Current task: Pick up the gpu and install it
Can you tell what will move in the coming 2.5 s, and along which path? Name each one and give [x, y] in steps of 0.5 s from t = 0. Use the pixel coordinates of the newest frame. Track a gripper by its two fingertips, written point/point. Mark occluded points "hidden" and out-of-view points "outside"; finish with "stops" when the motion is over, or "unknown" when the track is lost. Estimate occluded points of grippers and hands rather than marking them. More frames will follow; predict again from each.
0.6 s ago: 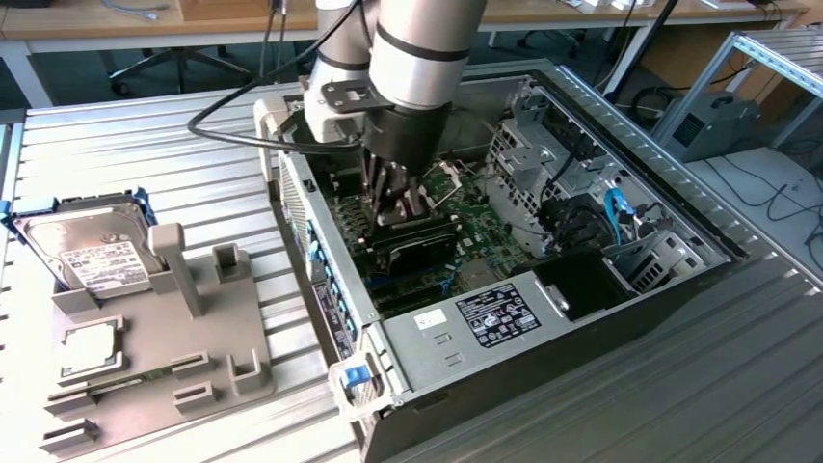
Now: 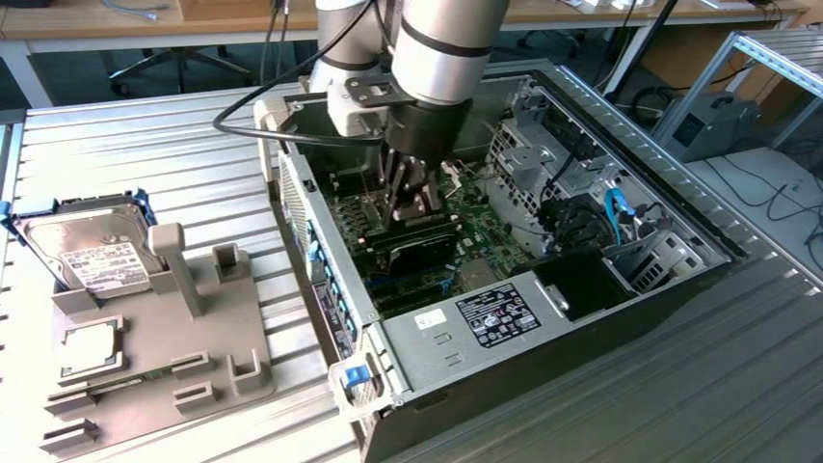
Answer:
gripper: [393, 226]/[393, 226] [403, 223]/[404, 223] [417, 220]/[417, 220] [431, 216]/[432, 216] [443, 212]/[443, 213] [444, 212]/[444, 212]

